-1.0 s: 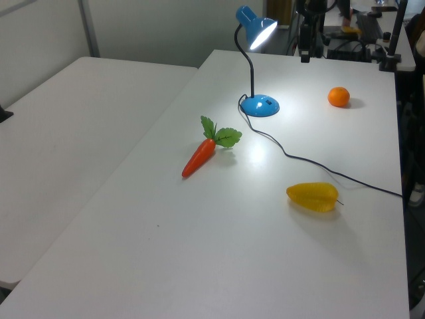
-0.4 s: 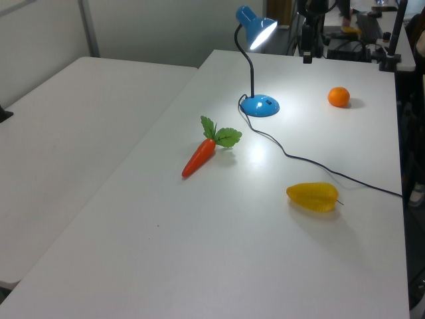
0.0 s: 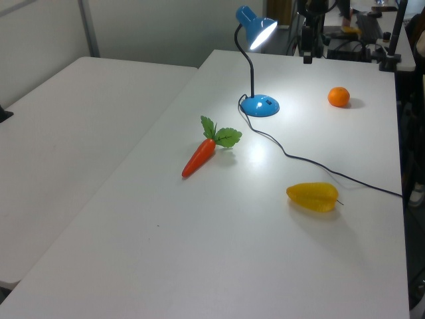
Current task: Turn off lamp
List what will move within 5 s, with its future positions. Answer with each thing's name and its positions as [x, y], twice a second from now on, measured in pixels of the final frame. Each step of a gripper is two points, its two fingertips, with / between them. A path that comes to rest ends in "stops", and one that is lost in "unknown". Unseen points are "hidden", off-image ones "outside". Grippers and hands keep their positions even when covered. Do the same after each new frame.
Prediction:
gripper: [313, 49]/[308, 63] [311, 59]/[310, 61] [309, 62]/[309, 62] [309, 80]/[308, 80] [302, 92]/[302, 93] [289, 100]/[289, 100] [278, 100]/[278, 100] [274, 100]/[274, 100] [272, 102]/[272, 102] [272, 103]/[272, 103] [281, 108]/[281, 108]

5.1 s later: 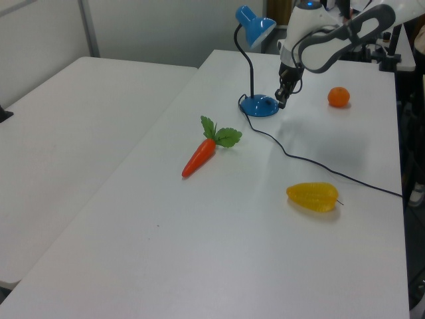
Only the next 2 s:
gripper: [282, 107]/[282, 107] [282, 101]/[282, 101] [299, 76]/[299, 76] [312, 55]/[309, 64] [316, 49]/[311, 64]

